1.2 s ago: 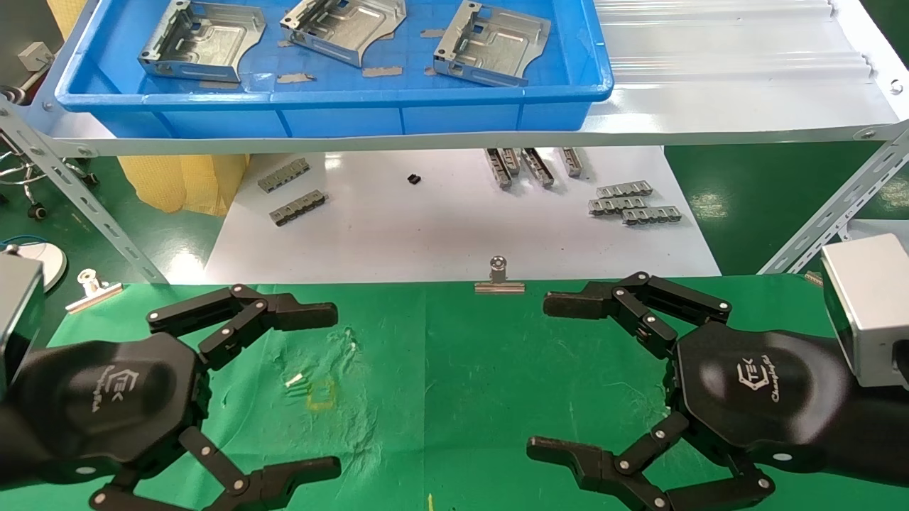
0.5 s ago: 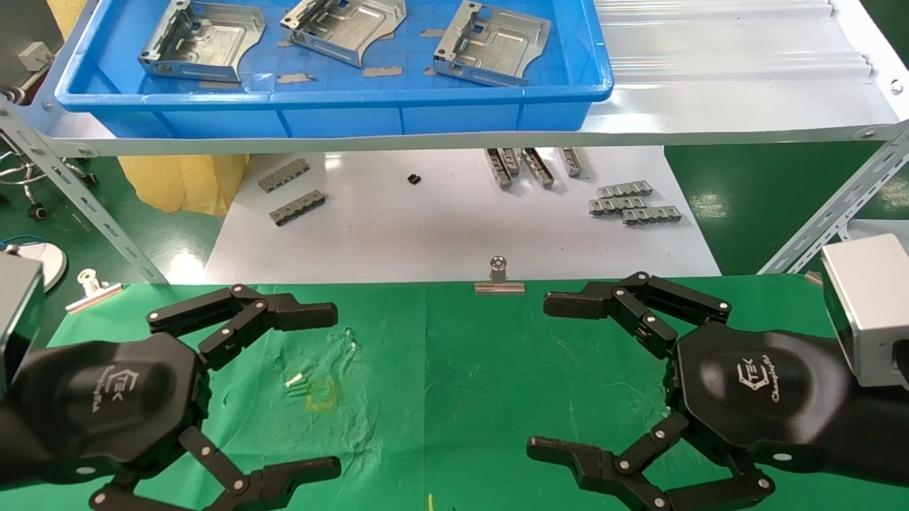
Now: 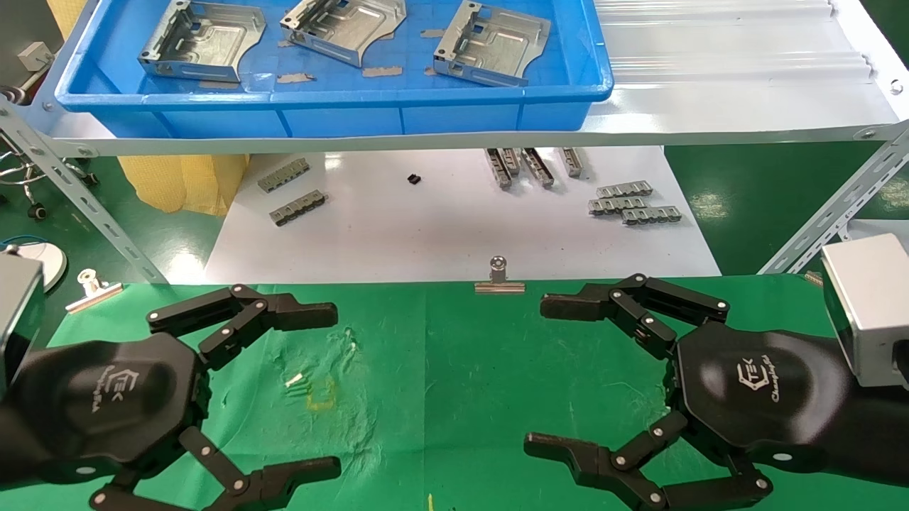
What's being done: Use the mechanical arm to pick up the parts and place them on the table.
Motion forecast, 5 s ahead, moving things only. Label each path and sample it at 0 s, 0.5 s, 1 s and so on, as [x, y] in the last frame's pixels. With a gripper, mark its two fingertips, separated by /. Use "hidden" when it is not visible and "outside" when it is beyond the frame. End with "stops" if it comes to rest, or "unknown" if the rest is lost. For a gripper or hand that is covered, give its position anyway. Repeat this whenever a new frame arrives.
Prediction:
stamped metal bracket: [345, 23] [345, 23] [345, 23] [345, 23] [345, 23] [345, 23] [345, 23] [345, 23] [348, 18] [371, 5] [412, 50]
robot's left gripper: [341, 439]/[336, 316] [341, 439]/[336, 316] [341, 439]/[336, 316] [357, 395]/[347, 279] [392, 72]/[353, 1] outside outside [340, 5]/outside [334, 1]/outside outside outside
robot's right gripper: [585, 426]/[586, 317] [575, 409]/[577, 327] [565, 383]/[566, 347] [563, 368]/[563, 360] [563, 367]/[563, 361] [563, 367]/[563, 361] [563, 367]/[563, 361] [564, 377]/[565, 352] [572, 403]/[574, 331] [584, 423]/[585, 319] [587, 428]/[588, 316]

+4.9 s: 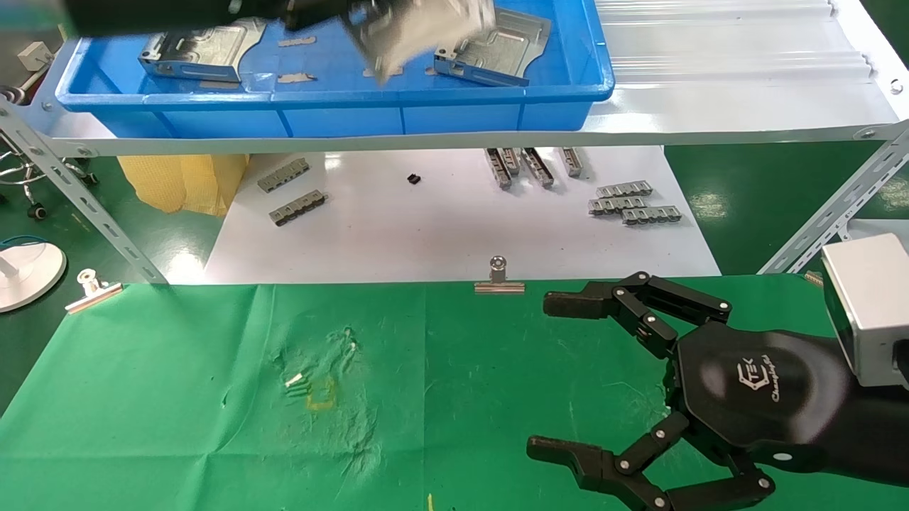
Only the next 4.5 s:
stamped metal bracket: [419, 24] [370, 220] [324, 402] [320, 387] stops
robot's left gripper: outside [358, 187]/[357, 175] [338, 338]/[339, 327] [329, 348]/[330, 338] [343, 335]/[343, 315] [351, 317]/[342, 275] [350, 321]/[336, 260] [348, 322]/[330, 252] [344, 341]/[327, 259] [341, 402]/[332, 294]

